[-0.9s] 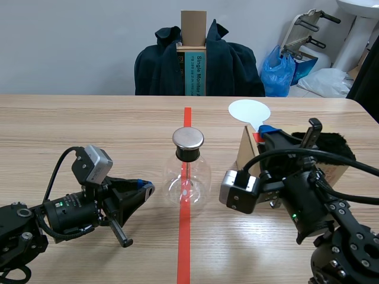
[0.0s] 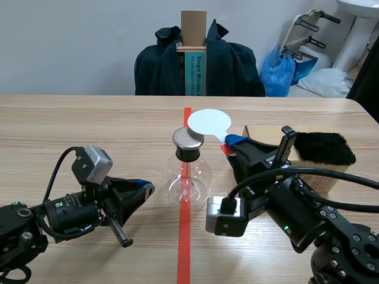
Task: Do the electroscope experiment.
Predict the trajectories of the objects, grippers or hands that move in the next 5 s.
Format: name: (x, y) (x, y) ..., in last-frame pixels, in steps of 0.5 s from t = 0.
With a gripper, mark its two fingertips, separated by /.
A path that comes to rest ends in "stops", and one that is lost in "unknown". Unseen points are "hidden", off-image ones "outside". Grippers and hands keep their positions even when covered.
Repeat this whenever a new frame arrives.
white round paddle with red-taped handle: (213, 127) (203, 131) (212, 128) (243, 119) (231, 122) (199, 134) (191, 138) (197, 134) (237, 121) (272, 133) (279, 151)
robot's left gripper: (150, 185)/(150, 185) (150, 185)/(150, 185) (150, 185)/(150, 185) (150, 185)/(150, 185) (150, 185)/(150, 185) (150, 185)/(150, 185) (150, 185)/(150, 185) (150, 184)/(150, 184) (149, 182)/(149, 182) (128, 180)/(131, 185) (78, 187)/(88, 249)
robot's right gripper: (228, 144)/(228, 143) (215, 151)/(215, 150) (224, 145)/(224, 145) (259, 133)/(260, 132) (249, 136)/(249, 135) (216, 150)/(216, 149) (209, 155)/(209, 154) (211, 153)/(211, 153) (247, 136)/(247, 136) (279, 141)/(279, 141) (286, 163)/(287, 163)

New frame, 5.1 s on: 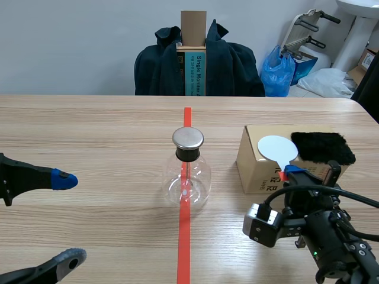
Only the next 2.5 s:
robot's left gripper: (72, 182)/(80, 244) (64, 176)/(74, 231) (62, 171)/(75, 222) (63, 170)/(77, 220) (60, 167)/(78, 215) (60, 167)/(78, 215)
robot's right gripper: (287, 170)/(287, 170) (279, 174)/(288, 151) (286, 182)/(302, 149) (318, 209)/(353, 173) (341, 61)/outside (314, 61)/(366, 47)

